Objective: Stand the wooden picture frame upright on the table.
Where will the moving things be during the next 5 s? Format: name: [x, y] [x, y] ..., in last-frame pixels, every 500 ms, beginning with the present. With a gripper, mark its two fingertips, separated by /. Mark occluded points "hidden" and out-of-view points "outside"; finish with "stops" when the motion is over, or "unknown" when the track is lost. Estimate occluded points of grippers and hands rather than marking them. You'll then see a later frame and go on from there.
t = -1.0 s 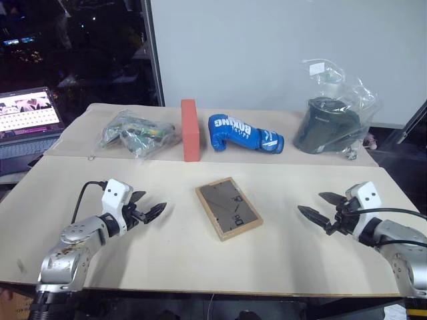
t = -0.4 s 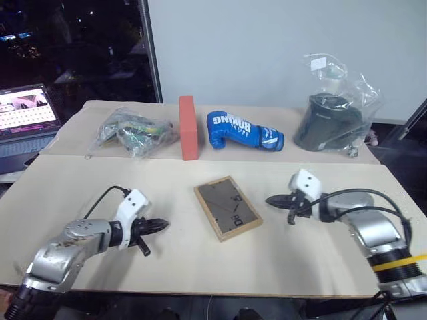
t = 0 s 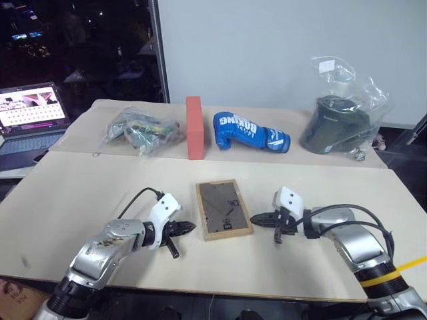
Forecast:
wooden picture frame: [224, 209] [216, 209] [216, 209] [220, 207] [222, 205] [228, 198] [236, 194] [236, 192] [238, 179] [244, 177] [244, 178]
left gripper: [196, 226]/[195, 225] [187, 227]/[185, 225] [187, 216]/[183, 217] [219, 221]/[213, 223] [214, 216]/[211, 219] [216, 211]/[213, 214] [222, 209]/[219, 211] [219, 206]/[216, 208] [218, 195]/[215, 197] [225, 193]/[223, 195] [224, 193]/[222, 196]
right gripper: [250, 220]/[251, 219] [240, 225]/[242, 223] [256, 216]/[258, 215] [244, 226]/[245, 225] [244, 227]/[246, 226] [262, 213]/[264, 208] [234, 197]/[241, 179] [235, 207]/[246, 182] [268, 187]/[283, 163] [260, 188]/[272, 152] [260, 182]/[263, 160]

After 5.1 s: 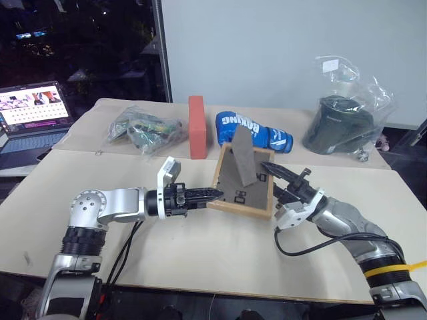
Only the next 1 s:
wooden picture frame: [244, 179] [245, 177] [248, 171]
left gripper: [223, 193]/[221, 196] [211, 190]/[202, 191] [200, 191]/[183, 180]
right gripper: [260, 180]/[261, 163] [256, 182]/[258, 174] [253, 186]/[255, 184]

